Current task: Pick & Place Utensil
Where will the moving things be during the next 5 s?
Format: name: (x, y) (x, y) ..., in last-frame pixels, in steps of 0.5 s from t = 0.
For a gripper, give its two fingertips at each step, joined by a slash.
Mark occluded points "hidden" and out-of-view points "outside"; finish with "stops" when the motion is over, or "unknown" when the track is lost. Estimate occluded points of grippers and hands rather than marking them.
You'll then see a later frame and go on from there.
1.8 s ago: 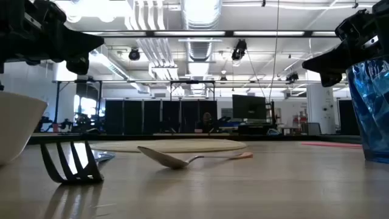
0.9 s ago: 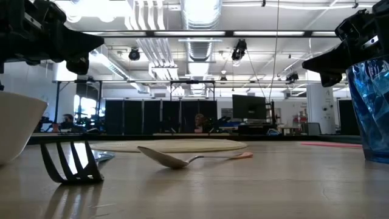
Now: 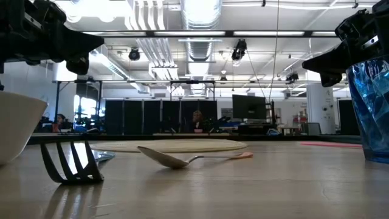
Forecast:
robot's left gripper: (104, 50)/(104, 50) (104, 50)/(104, 50) (104, 50)/(104, 50) (104, 50)/(104, 50) (104, 50)/(104, 50) (104, 50)/(104, 50) (106, 54)/(102, 50) (111, 36)/(104, 25) (94, 40)/(87, 29) (74, 55)/(65, 42) (56, 66)/(44, 51)

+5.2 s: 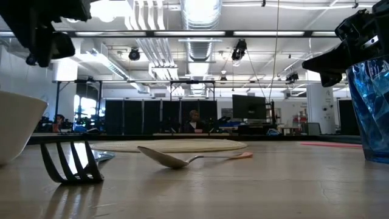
white bowl: (16, 126) (16, 126) (16, 126) (16, 126) (16, 125) (23, 119) (71, 91) (141, 70) (167, 66) (167, 87) (168, 107)
robot's left gripper: (42, 64)/(26, 47) (14, 75)/outside (13, 98)/outside (9, 119)/outside outside outside (74, 74)/(74, 74) (133, 61)/(133, 61) (150, 60)/(150, 60) (153, 88)/(153, 88) (147, 108)/(147, 108)

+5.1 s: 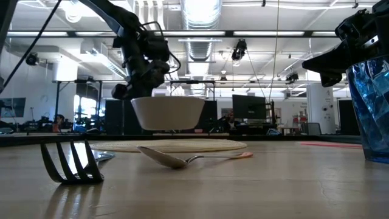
white bowl: (168, 113) (163, 124) (160, 126) (159, 128) stops
robot's left gripper: (147, 111)/(147, 111) (142, 116)/(142, 116) (140, 116)/(140, 116) (139, 117)/(141, 116) (139, 117)/(142, 116) (138, 117)/(144, 114) (145, 99)/(151, 95) (157, 64)/(161, 58) (167, 33)/(167, 24) (160, 14)/(154, 2) (145, 18)/(135, 4)
robot's right gripper: (303, 65)/(303, 65) (303, 65)/(303, 65) (303, 65)/(303, 65) (303, 65)/(303, 65) (303, 66)/(303, 66) (303, 66)/(303, 66) (303, 66)/(303, 66) (303, 66)/(303, 66) (303, 64)/(303, 64) (304, 19)/(304, 19) outside

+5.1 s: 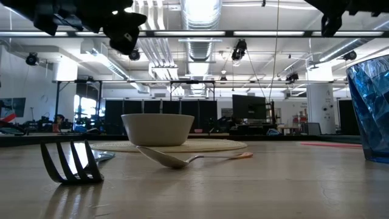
translucent blue cup: (373, 108) (373, 108) (373, 108) (373, 108) (373, 108) (373, 108) (373, 108) (374, 106) (352, 82) (307, 60) (257, 47)
robot's left gripper: (144, 19)/(133, 5) (146, 24)/(136, 11) (145, 29)/(135, 17) (145, 29)/(135, 17) (145, 29)/(135, 17) (145, 29)/(135, 17) (145, 29)/(135, 17) (145, 30)/(135, 17) (147, 32)/(138, 20) (148, 33)/(139, 22) (145, 42)/(137, 33)
robot's right gripper: outside outside/(306, 5) outside/(323, 2) (364, 9)/(353, 22) (370, 47)/(358, 56) (372, 71)/(361, 78) (375, 86)/(366, 90) (376, 85)/(375, 86) (366, 74)/(366, 75) (278, 50)/(278, 50) (244, 38)/(244, 38)

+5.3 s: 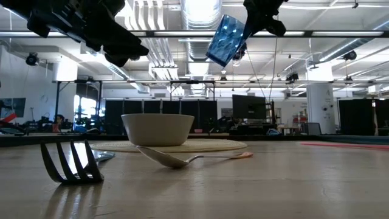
translucent blue cup: (227, 40) (223, 38) (220, 67) (218, 92) (218, 114) (218, 119) stops
robot's left gripper: (147, 51)/(141, 43) (147, 51)/(141, 44) (144, 56)/(138, 49) (144, 57)/(138, 49) (144, 57)/(138, 50) (144, 58)/(138, 50) (143, 58)/(137, 51) stops
robot's right gripper: (242, 38)/(242, 39) (236, 32)/(236, 32) (231, 60)/(232, 60) (229, 85)/(229, 85) (227, 102)/(227, 103) (224, 108)/(224, 108) (225, 109)/(226, 109) (225, 108)/(227, 109) (223, 102)/(228, 103) (222, 86)/(227, 88) (227, 49)/(231, 53)

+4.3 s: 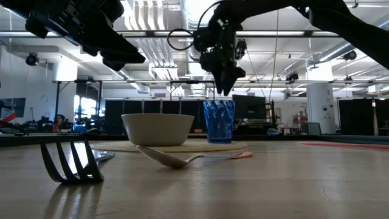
robot's left gripper: (143, 59)/(137, 52) (143, 60)/(136, 53) (142, 61)/(137, 52) (144, 37)/(143, 25) (119, 48)/(126, 36) (99, 59)/(113, 48) (112, 48)/(128, 33) (173, 70)/(188, 56) (187, 98)/(199, 92) (192, 122)/(203, 122) (200, 122)/(211, 123)
robot's right gripper: (220, 93)/(225, 95) (224, 68)/(228, 71) (246, 34)/(249, 37) (268, 34)/(269, 37) (278, 53)/(279, 56) (281, 70)/(282, 71) (277, 77)/(277, 78) stops

